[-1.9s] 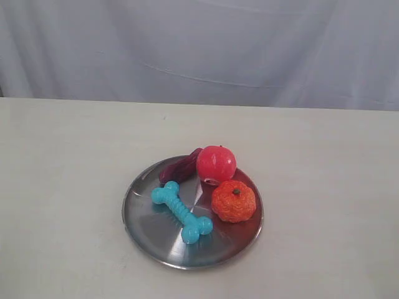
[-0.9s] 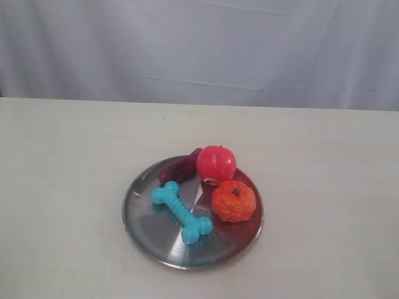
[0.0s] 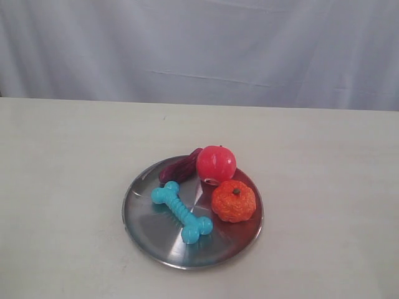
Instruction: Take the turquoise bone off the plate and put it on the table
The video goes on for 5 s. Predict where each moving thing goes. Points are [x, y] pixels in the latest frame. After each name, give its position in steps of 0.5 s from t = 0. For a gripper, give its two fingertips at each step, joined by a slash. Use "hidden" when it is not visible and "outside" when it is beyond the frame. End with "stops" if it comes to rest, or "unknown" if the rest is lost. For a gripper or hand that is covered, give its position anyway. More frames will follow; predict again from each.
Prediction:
turquoise toy bone: [181, 212] [181, 212] [181, 212] [181, 212] [181, 212] [181, 212] [181, 212] [181, 212] [180, 206] [225, 189] [270, 173]
robot's right gripper: outside [354, 221]/[354, 221] [214, 159]/[214, 159] [168, 185]/[168, 185] [156, 198]/[183, 185] [154, 202]/[185, 183] [164, 211]/[192, 190] [167, 220]/[192, 201] [170, 210]/[183, 200] [177, 158]/[194, 153] [264, 147]/[283, 144]

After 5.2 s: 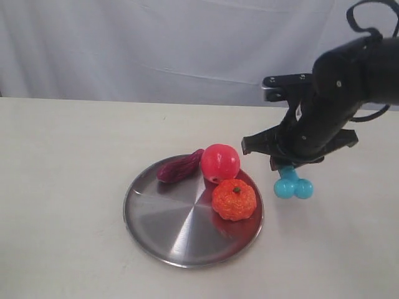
turquoise toy bone: [287, 167] [294, 184] [291, 197] [291, 199] [292, 202] [291, 203] [286, 206] stops
robot's right gripper: [274, 166]/[292, 165] [283, 182]/[299, 181] [279, 196]/[295, 195] [279, 198]/[294, 198] [280, 200]/[296, 200] [281, 202]/[297, 201] [273, 195]/[306, 195] [333, 132]/[355, 133] outside outside outside

